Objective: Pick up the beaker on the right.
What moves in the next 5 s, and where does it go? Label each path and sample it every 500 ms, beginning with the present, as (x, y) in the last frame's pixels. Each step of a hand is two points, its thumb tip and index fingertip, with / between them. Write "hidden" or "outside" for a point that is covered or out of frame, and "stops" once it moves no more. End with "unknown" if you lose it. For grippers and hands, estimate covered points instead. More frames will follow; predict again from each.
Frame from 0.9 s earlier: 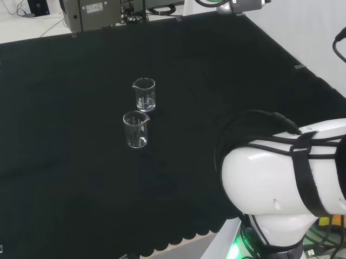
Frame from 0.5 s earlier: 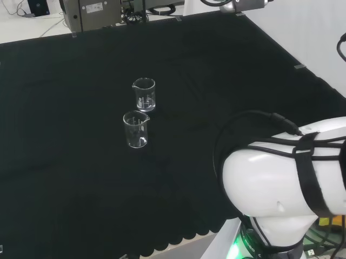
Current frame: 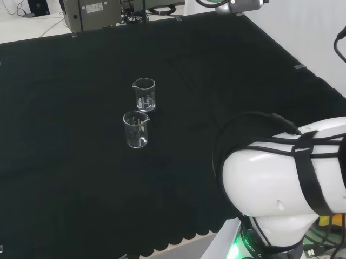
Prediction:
robot hand: outside outside (175, 16)/(182, 0) (172, 40)/(179, 16) (164, 55)/(170, 29) (155, 69)/(159, 43) (151, 78)/(152, 54) (149, 85)/(149, 60) (148, 90)/(147, 65) (146, 95)/(144, 69) (143, 98)/(141, 71)

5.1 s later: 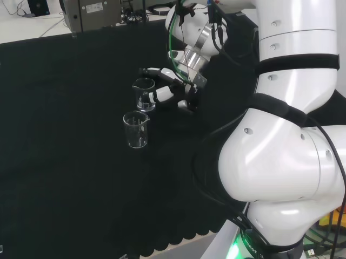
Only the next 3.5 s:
clear glass beaker: (144, 95) (144, 95) (144, 96) (144, 96) (144, 96) (145, 96) (151, 81) (163, 71)
robot hand: (143, 98)/(140, 71) (141, 99)/(138, 72) (139, 100)/(136, 77) (139, 100)/(135, 78) (139, 100)/(136, 80) (138, 100)/(138, 83) (143, 87)/(143, 68) (156, 78)/(155, 56)

